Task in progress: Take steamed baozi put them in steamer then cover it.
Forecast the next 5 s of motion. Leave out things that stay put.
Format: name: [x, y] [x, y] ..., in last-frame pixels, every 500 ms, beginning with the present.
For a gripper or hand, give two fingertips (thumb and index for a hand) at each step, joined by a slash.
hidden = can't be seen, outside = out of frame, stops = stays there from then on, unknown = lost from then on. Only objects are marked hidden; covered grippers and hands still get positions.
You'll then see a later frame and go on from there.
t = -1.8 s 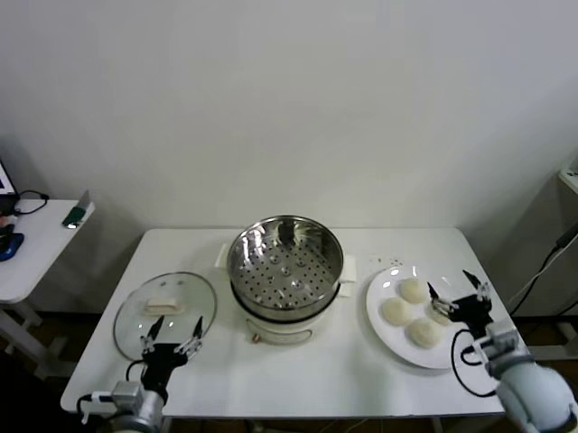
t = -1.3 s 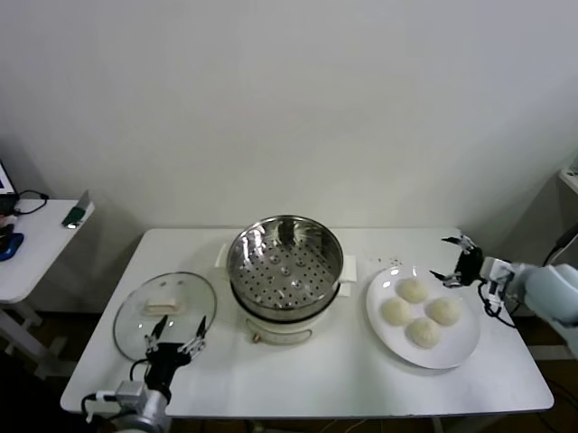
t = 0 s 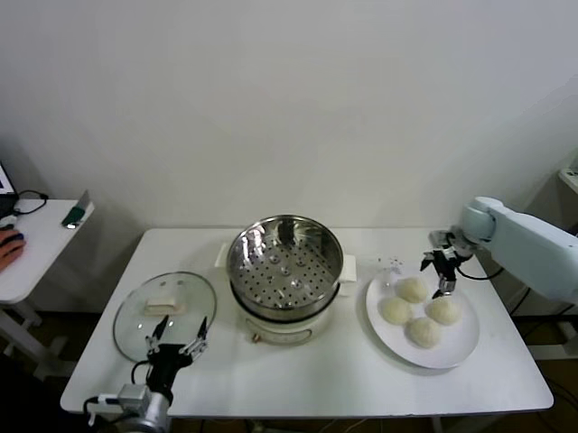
white baozi: [413, 290] [413, 290] [410, 285] [406, 272] [361, 206] [304, 216] [289, 239] [289, 242] stops
human hand: [2, 232]/[19, 232] [2, 232]/[20, 231] [2, 232]/[20, 231] [3, 233]/[22, 232] [4, 232]/[26, 230] [5, 231]/[26, 229] [2, 233]/[18, 231] [2, 233]/[18, 231] [2, 233]/[19, 232] [3, 222]/[18, 218] [4, 216]/[16, 209]
robot's right gripper: [424, 273]/[434, 301] [417, 275]/[427, 303] [411, 278]/[419, 300] [400, 245]/[412, 266] [333, 192]/[358, 207] [290, 220]/[318, 223] [279, 238]/[305, 240] [280, 243]/[305, 246] [276, 243]/[307, 247] [306, 214]/[337, 229] [391, 227]/[412, 255]

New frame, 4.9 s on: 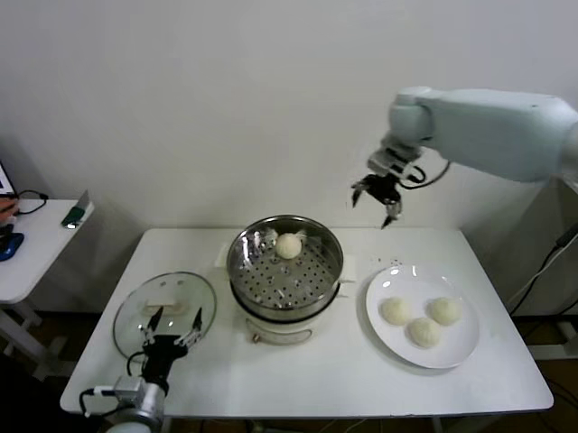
white baozi: [396, 311] [396, 311] [396, 311] [396, 311] [396, 311] [393, 288] [391, 258] [371, 231] [284, 214] [268, 241] [258, 262]
human hand: [5, 214]/[18, 207] [1, 226]/[7, 221] [2, 235]/[21, 233] [2, 235]/[22, 233] [3, 235]/[22, 234] [3, 235]/[23, 234] [3, 235]/[23, 234] [4, 234]/[25, 234] [13, 232]/[35, 237] [10, 231]/[34, 233] [7, 231]/[31, 230]
robot's right gripper: [380, 217]/[404, 243] [405, 262]/[419, 294] [403, 287]/[414, 319] [400, 293]/[409, 324] [398, 296]/[407, 326] [398, 297]/[405, 322] [398, 269]/[407, 293] [361, 201]/[369, 227] [280, 209]/[285, 237] [269, 240]/[272, 267] [264, 252]/[267, 277]

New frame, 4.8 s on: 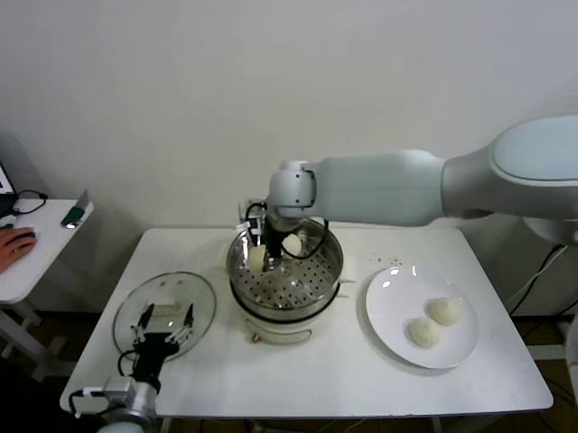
white baozi: [424, 332] [424, 332] [424, 332] [424, 332] [424, 332] [424, 332] [424, 332] [424, 332] [421, 330] [422, 322] [404, 253]
blue and black computer mouse: [20, 244] [19, 244] [19, 244] [19, 244] [20, 244] [21, 244] [14, 244] [8, 245] [8, 245] [18, 245] [20, 244]
human hand: [8, 231]/[33, 230] [6, 231]/[30, 229] [6, 230]/[29, 229] [6, 230]/[30, 229] [7, 230]/[31, 230] [7, 231]/[32, 230] [5, 231]/[25, 230] [2, 231]/[19, 231] [2, 231]/[18, 231] [5, 231]/[25, 232] [6, 231]/[28, 231]
robot's right gripper: [265, 248]/[269, 274] [262, 255]/[265, 280] [262, 250]/[267, 281] [307, 222]/[315, 254] [406, 247]/[416, 281] [431, 299]/[441, 334] [430, 313]/[439, 348] [425, 315]/[434, 349] [422, 317]/[430, 347] [422, 306]/[433, 333] [386, 232]/[408, 254]

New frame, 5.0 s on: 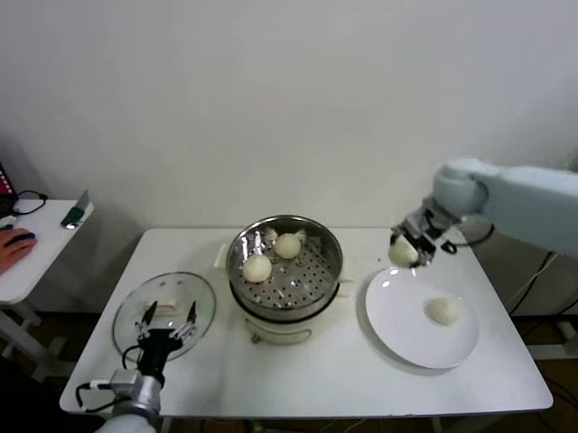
white baozi: [404, 253] [333, 216] [304, 265] [292, 288] [283, 292] stops
blue and black computer mouse: [20, 244] [20, 244] [20, 244] [19, 244] [9, 244] [7, 244] [10, 245] stops
human hand: [6, 231]/[28, 231] [6, 231]/[28, 231] [6, 231]/[28, 231] [6, 231]/[27, 231] [2, 229]/[17, 229] [1, 229]/[14, 229] [3, 228]/[19, 230] [6, 226]/[24, 230] stops
robot's right gripper: [386, 232]/[408, 254] [312, 222]/[343, 237] [291, 269]/[322, 276] [279, 290]/[310, 294] [271, 296]/[302, 299] [265, 292]/[301, 296] [308, 247]/[343, 261] [414, 230]/[439, 259] [459, 274]/[474, 306] [457, 294]/[471, 325] [449, 296]/[461, 326]

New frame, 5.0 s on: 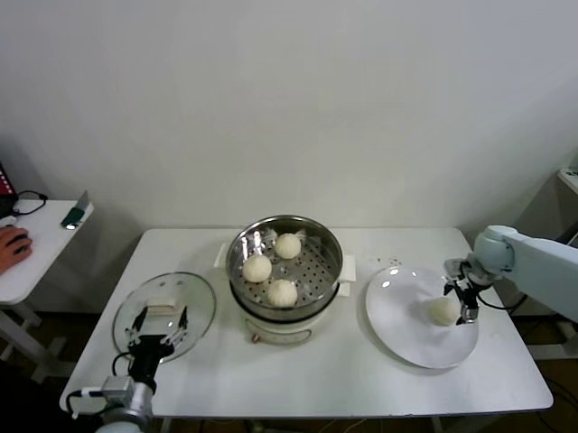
white baozi: [443, 311] [442, 310] [443, 307] [435, 265] [374, 218] [322, 229] [310, 253] [311, 266] [312, 272] stops
robot's left gripper: [148, 305]/[187, 304] [147, 305]/[186, 304] [148, 304]/[186, 304] [151, 302]/[189, 302] [150, 299]/[188, 299] [148, 298]/[186, 298] [145, 298]/[184, 297] [145, 298]/[183, 297] [145, 298]/[183, 297] [146, 297]/[184, 296] [144, 292]/[183, 293]
robot's right gripper: [449, 296]/[461, 326] [443, 297]/[454, 325] [444, 295]/[454, 320] [429, 249]/[442, 274] [365, 206]/[376, 235] [317, 220]/[325, 248] [312, 246]/[320, 272] [315, 255]/[324, 280] [313, 256]/[325, 286] [313, 232]/[323, 264] [306, 139]/[293, 172]

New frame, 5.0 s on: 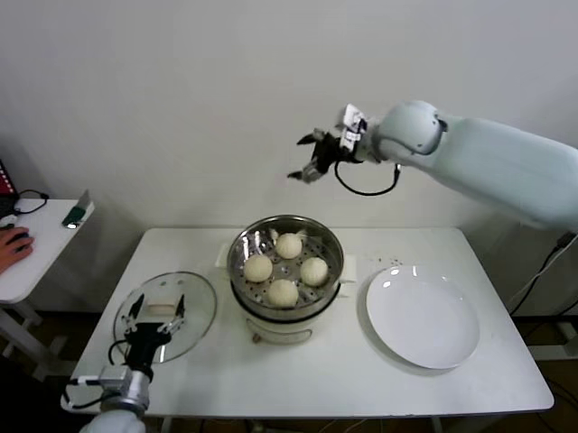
glass lid: [164, 317] [164, 317] [164, 317] [164, 317] [164, 317] [164, 317] [164, 317] [164, 317] [163, 319] [165, 292] [167, 265]
robot's left gripper: [144, 292]/[183, 293] [151, 287]/[190, 290] [140, 286]/[181, 292] [120, 276]/[159, 291] [144, 299]/[160, 317] [155, 295]/[163, 314] [155, 279]/[162, 297] [157, 280]/[161, 294] [158, 292]/[158, 295] [150, 282]/[151, 284] [132, 236]/[134, 239]
robot's right gripper: [306, 139]/[293, 172] [392, 136]/[362, 158] [456, 207]/[420, 218] [472, 307]/[434, 311] [466, 334]/[427, 336] [462, 344]/[422, 345] [464, 349]/[424, 350] [464, 348]/[424, 349] [461, 347]/[421, 349] [459, 346]/[419, 349] [454, 350]/[414, 353]

